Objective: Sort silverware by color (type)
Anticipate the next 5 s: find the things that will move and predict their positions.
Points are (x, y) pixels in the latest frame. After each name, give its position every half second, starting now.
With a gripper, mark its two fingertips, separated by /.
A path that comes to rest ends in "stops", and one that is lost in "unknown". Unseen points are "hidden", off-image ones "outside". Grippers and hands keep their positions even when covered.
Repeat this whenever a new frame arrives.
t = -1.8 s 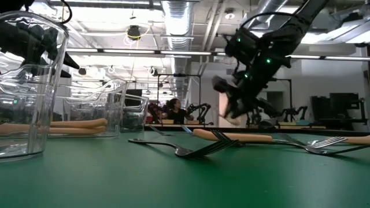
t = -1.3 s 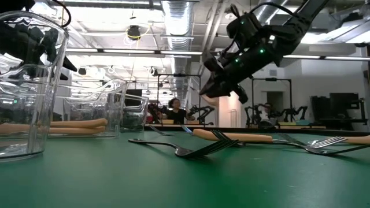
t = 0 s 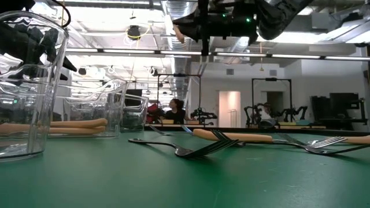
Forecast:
wooden-handled fork: (175, 26) (172, 12) (169, 2) hidden (92, 1) (77, 6) (75, 15) (73, 29) (73, 47) (74, 64) (75, 76)
robot's right gripper: (172, 23)/(173, 26) (168, 2)/(169, 5) outside outside outside outside (75, 11)/(74, 17) (74, 16)/(73, 21) (73, 24)/(72, 29) (73, 66)/(73, 68) (71, 76)/(72, 76)

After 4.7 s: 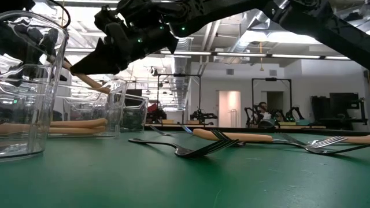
wooden-handled fork: (74, 71) (75, 80) (76, 88) (76, 100) (75, 118) (75, 130) stops
robot's left gripper: (68, 79)/(76, 72) (67, 79)/(75, 72) (67, 80)/(75, 72) (67, 80)/(75, 73) (66, 80)/(75, 73) (66, 80)/(75, 73) (66, 80)/(75, 73) (66, 80)/(75, 73) (66, 80)/(75, 73) (80, 63)/(86, 54) (94, 42)/(97, 30)
robot's right gripper: (72, 69)/(72, 71) (73, 92)/(74, 91) (74, 94)/(75, 93) (75, 94)/(76, 93) (75, 93)/(77, 92) (75, 87)/(78, 87) (73, 65)/(77, 67) (81, 65)/(85, 66) (125, 3)/(127, 7) outside outside

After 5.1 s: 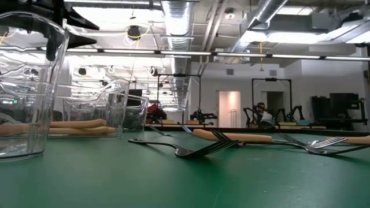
silver fork: (207, 133) (207, 133) (207, 133) (207, 133) (207, 133) (207, 133) (207, 133) (210, 133) (223, 133) stops
robot's left gripper: (97, 41)/(99, 30) (104, 26)/(105, 14) (101, 19)/(102, 7) (100, 24)/(102, 12) (99, 29)/(101, 18) (98, 29)/(101, 19) (98, 30)/(101, 19) (98, 30)/(101, 20) stops
robot's right gripper: outside (273, 18)/(273, 25) (241, 63)/(242, 67) (218, 109)/(219, 110) (217, 126)/(218, 127) (204, 122)/(208, 123) (204, 122)/(207, 123) (207, 134)/(209, 133) (208, 133)/(213, 132) (208, 129)/(216, 130) (215, 135)/(224, 135)

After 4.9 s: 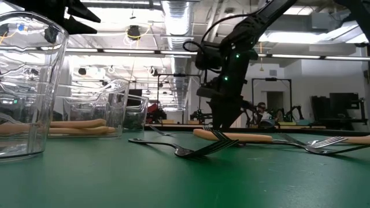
silver fork: (224, 133) (226, 133) (228, 132) (221, 127) (204, 111) (176, 84) (149, 43) (134, 14) (129, 4) hidden hidden
silver fork: (172, 133) (176, 133) (180, 133) (179, 133) stops
robot's right gripper: (213, 132)/(222, 133) (218, 136)/(224, 137) (221, 136)/(222, 136) (213, 131)/(214, 131) (193, 109)/(193, 109) (169, 80)/(169, 81) (141, 38)/(142, 38) outside outside outside outside

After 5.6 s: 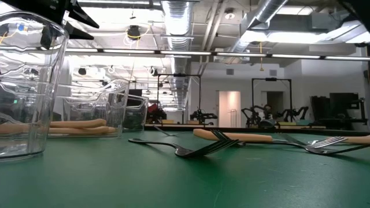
silver fork: hidden hidden (1, 102) (2, 108) (3, 124) (3, 131) (3, 130) (4, 123) (5, 121) (6, 130) (7, 146)
robot's left gripper: (94, 38)/(99, 29) (93, 41)/(98, 32) (92, 43)/(97, 34) (91, 44)/(96, 35) (91, 44)/(96, 35) (91, 44)/(96, 35) (90, 46)/(95, 38) stops

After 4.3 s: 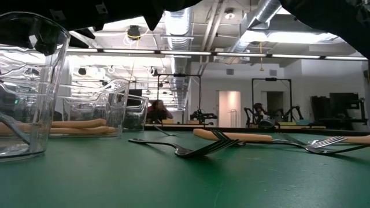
silver fork: (5, 120) (7, 144) stops
robot's left gripper: (89, 47)/(94, 39) (89, 47)/(94, 39) (89, 47)/(94, 39) (88, 47)/(94, 39) (89, 47)/(94, 39) (89, 48)/(95, 39) (82, 57)/(89, 50) (81, 59)/(88, 51) (81, 58)/(87, 50) (81, 58)/(87, 51) (78, 61)/(85, 53)
robot's right gripper: outside outside outside outside outside outside (362, 71)/(365, 80) (277, 113)/(293, 122) (280, 148)/(294, 151) (306, 165)/(315, 164) (315, 168)/(315, 168)

